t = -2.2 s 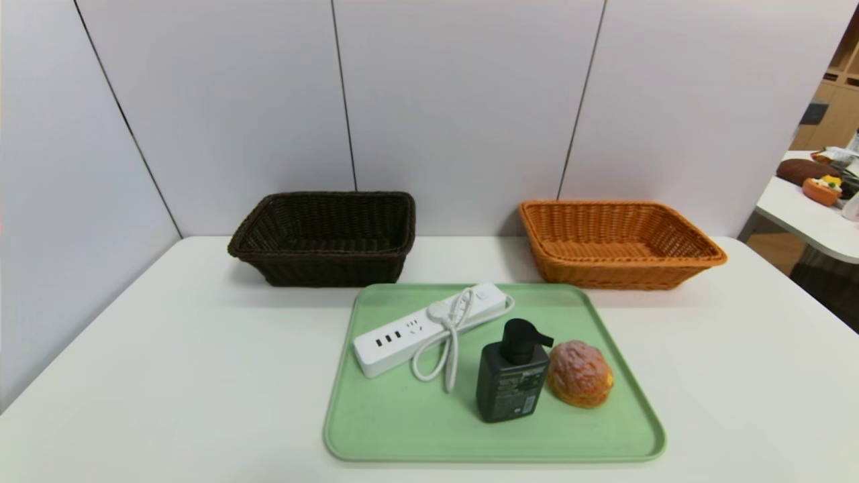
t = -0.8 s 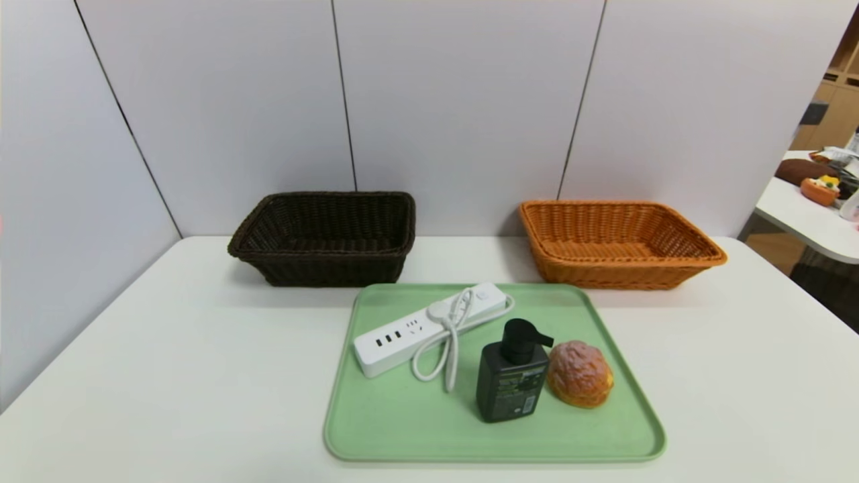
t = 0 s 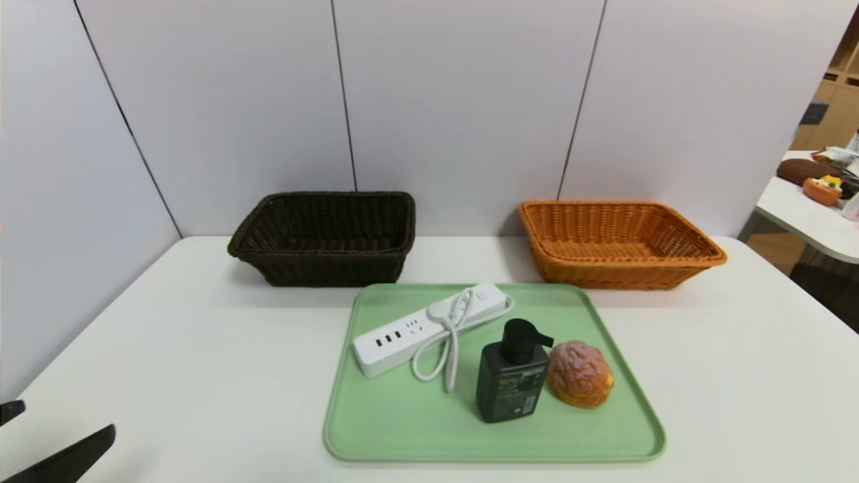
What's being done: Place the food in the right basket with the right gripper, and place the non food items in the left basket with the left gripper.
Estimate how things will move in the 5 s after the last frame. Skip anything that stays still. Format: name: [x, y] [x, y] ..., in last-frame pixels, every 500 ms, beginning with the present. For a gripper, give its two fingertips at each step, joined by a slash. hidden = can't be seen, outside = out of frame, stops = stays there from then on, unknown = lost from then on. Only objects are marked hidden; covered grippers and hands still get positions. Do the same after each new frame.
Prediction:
robot's left gripper: [7, 415]/[96, 433] [105, 366]/[176, 386] [178, 331]/[236, 352] [191, 334]/[247, 353] stops
robot's right gripper: outside [826, 419]/outside [709, 364]/[769, 340] [631, 360]/[680, 331] [616, 380]/[650, 331] [593, 388]/[621, 334] [591, 392]/[617, 337] [584, 397]/[607, 341] [580, 403]/[602, 346] [577, 396]/[600, 341] [583, 380]/[593, 355]

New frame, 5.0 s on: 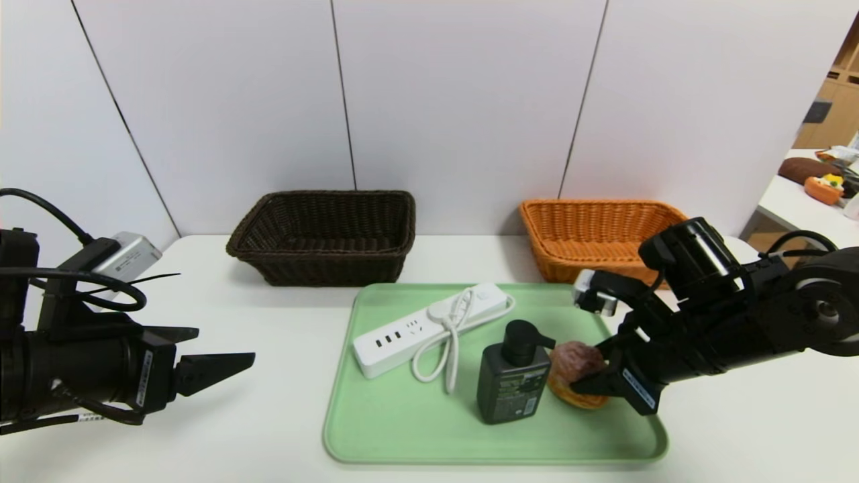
round bread bun: [578, 374] [578, 321] [594, 238] [610, 211] [613, 221] [609, 233] [603, 240] stops
robot's left gripper: [191, 335]/[248, 355] [188, 333]/[245, 353] [186, 333]/[243, 352] [188, 333]/[245, 353] [188, 341]/[245, 360] [189, 348]/[245, 367] [189, 347]/[245, 367] [187, 346]/[244, 366] [183, 343]/[240, 363] [188, 340]/[243, 364] [220, 342]/[268, 377]
robot's right gripper: [583, 380]/[593, 355] [586, 329]/[598, 309] [596, 234]/[616, 223] [614, 200]/[636, 193] [620, 222]/[640, 218] [609, 235]/[637, 229] [604, 234]/[646, 226] [618, 213]/[670, 204] [671, 219]/[738, 214] [728, 317]/[799, 304] [722, 419]/[778, 376]

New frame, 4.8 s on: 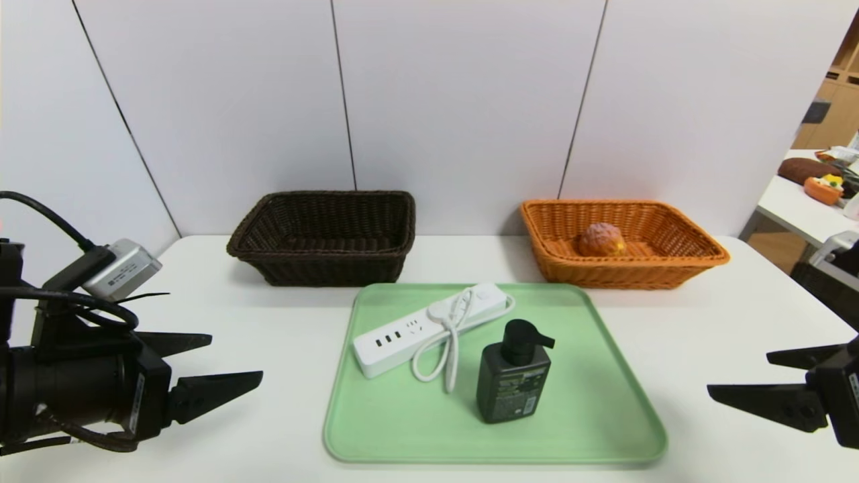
black pump bottle: [513, 374] [513, 374] [513, 374] [513, 374] [513, 374] [513, 375] [514, 377] [515, 375] [511, 356] [462, 285] [391, 214]
robot's left gripper: [204, 342]/[255, 373] [278, 321]/[322, 365] [391, 315]/[422, 382] [443, 328]/[482, 400] [463, 342]/[505, 415] [491, 343]/[535, 418] [511, 354]/[556, 432] [521, 369]/[545, 410] [524, 366]/[539, 392] [488, 289]/[504, 310] [383, 170]/[399, 181]
robot's right gripper: [734, 385]/[797, 353] [686, 406]/[740, 361] [674, 412]/[727, 368] [671, 405]/[726, 363] [671, 402]/[726, 361] [672, 397]/[727, 356] [674, 396]/[729, 355] [674, 395]/[730, 355] [677, 392]/[734, 353] [681, 390]/[739, 352] [676, 377]/[734, 341]

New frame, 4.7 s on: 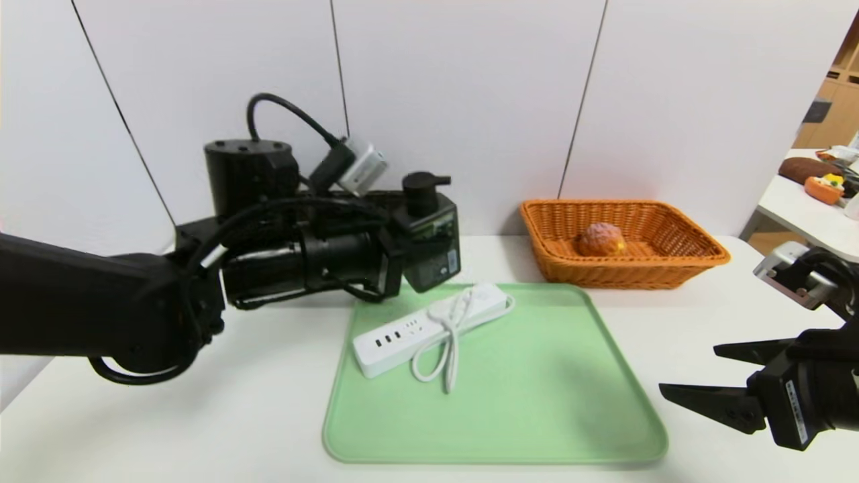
black pump bottle: [425, 236] [361, 194] [315, 170] [320, 193] [325, 211] [327, 213] [326, 209] [337, 223] stops
robot's left gripper: [441, 235]/[456, 249] [346, 150]/[361, 158] [316, 158]/[330, 164] [322, 184]/[335, 189] [328, 203]/[340, 208] [329, 205]/[341, 210] [328, 201]/[340, 205] [321, 194]/[347, 204] [299, 148]/[337, 161] [274, 153]/[320, 165] [323, 237]/[371, 270]
robot's right gripper: [680, 386]/[738, 349] [676, 376]/[733, 340] [674, 374]/[732, 338] [671, 371]/[729, 336] [670, 372]/[727, 337] [669, 370]/[727, 336] [670, 370]/[728, 335] [670, 369]/[728, 334] [671, 368]/[729, 333] [674, 375]/[732, 339] [678, 376]/[737, 340]

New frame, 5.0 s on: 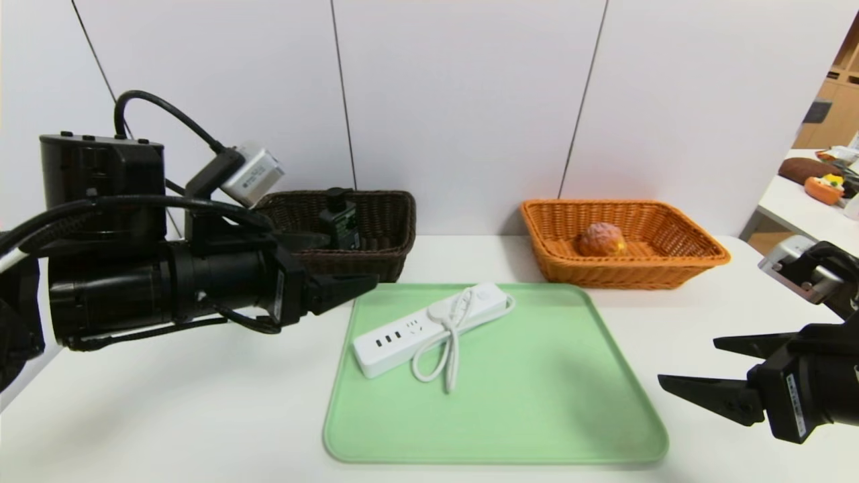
robot's left gripper: [323, 237]/[371, 270] [384, 298]/[436, 355] [410, 315]/[458, 372] [410, 297]/[452, 350] [404, 295]/[442, 342] [410, 299]/[447, 345] [412, 301]/[449, 346] [413, 294]/[450, 339] [409, 296]/[444, 342] [409, 283]/[446, 328] [436, 281]/[479, 323]
robot's right gripper: [678, 376]/[737, 340] [681, 380]/[739, 343] [682, 382]/[740, 345] [686, 379]/[745, 345] stops

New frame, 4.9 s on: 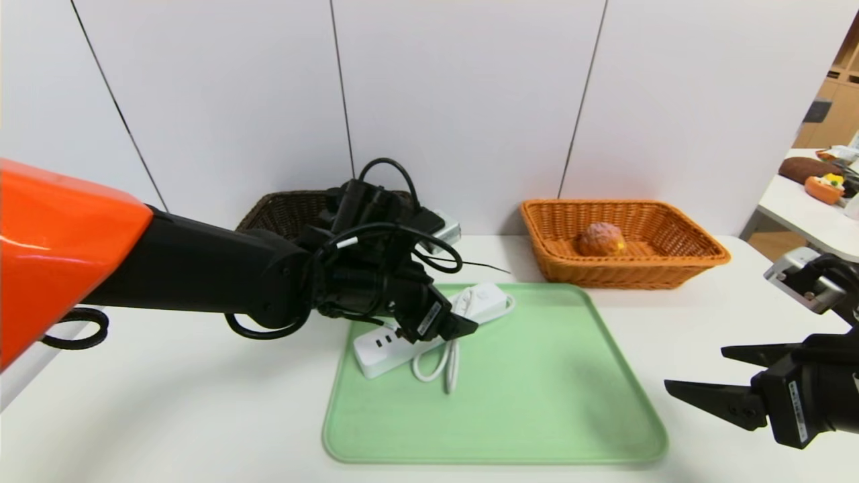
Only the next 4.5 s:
robot's left gripper: [433, 281]/[476, 323] [438, 285]/[480, 326] [434, 292]/[475, 332] [431, 297]/[472, 338] [428, 287]/[470, 326] [419, 289]/[463, 326] [419, 288]/[465, 323] [421, 278]/[468, 311] [416, 272]/[464, 306] [409, 275]/[457, 312]

